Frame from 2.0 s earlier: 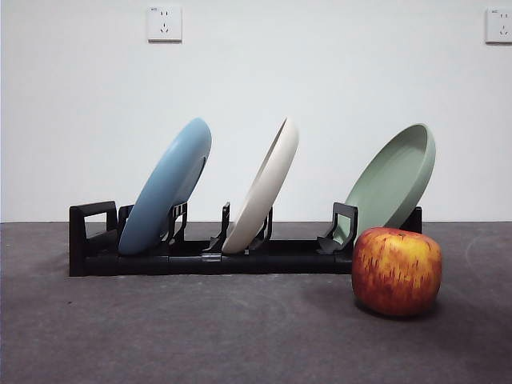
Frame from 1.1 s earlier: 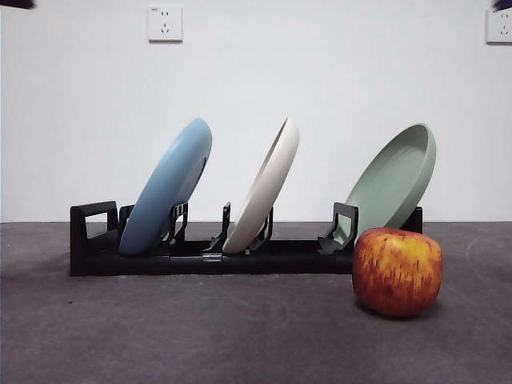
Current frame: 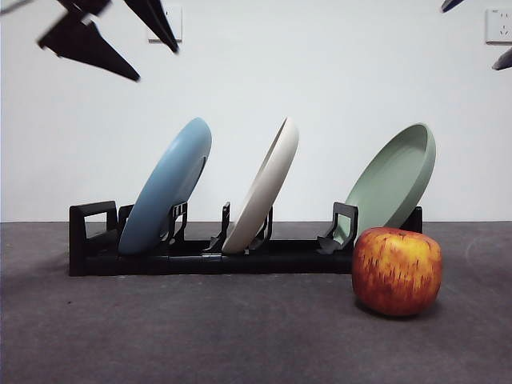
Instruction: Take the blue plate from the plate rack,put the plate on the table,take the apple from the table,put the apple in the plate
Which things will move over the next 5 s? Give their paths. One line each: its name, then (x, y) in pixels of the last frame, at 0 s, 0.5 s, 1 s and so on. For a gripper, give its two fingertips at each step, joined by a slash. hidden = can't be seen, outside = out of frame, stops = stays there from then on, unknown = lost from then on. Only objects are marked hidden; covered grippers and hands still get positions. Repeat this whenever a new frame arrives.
blue plate: (166, 186) (166, 185) (165, 132) (113, 40) (110, 109) (164, 251) (190, 305) stops
red and yellow apple: (397, 272) (397, 272) (397, 272) (397, 272) (397, 272) (397, 272) (397, 272) (397, 272) (397, 272) (290, 127) (212, 199)
left gripper: (138, 79)/(177, 51) (169, 145)/(208, 129) (186, 84)/(206, 82) outside (181, 147)/(190, 158) (218, 259)/(230, 257) (269, 197)/(333, 230) outside outside outside outside
right gripper: (442, 10)/(493, 68) (442, 10)/(493, 68) (442, 11)/(493, 68) (443, 12)/(493, 69) (443, 13)/(494, 71) (444, 14)/(495, 71) (428, 2)/(490, 76) (368, 137)/(454, 174) (345, 297)/(438, 298) (238, 137)/(309, 169) (161, 214)/(238, 230)

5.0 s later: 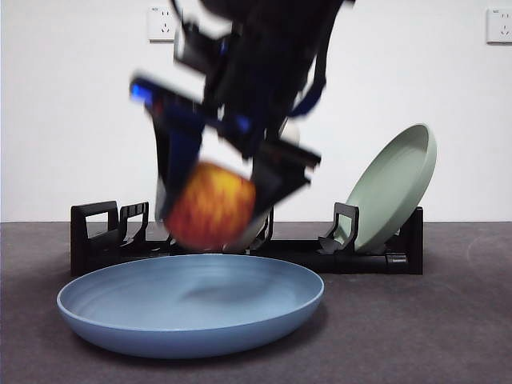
red and yellow apple: (210, 207) (222, 270) stops
left gripper: outside outside outside outside outside (105, 95)/(115, 85) (61, 30)/(70, 21) outside outside outside outside
right gripper: (159, 223)/(237, 237) (173, 294)/(253, 283) (188, 150)/(282, 166) (268, 0)/(348, 2) outside (433, 102)/(438, 112) (435, 106)/(440, 117) (435, 106)/(440, 117) (435, 106)/(440, 117) (444, 104)/(449, 114) outside

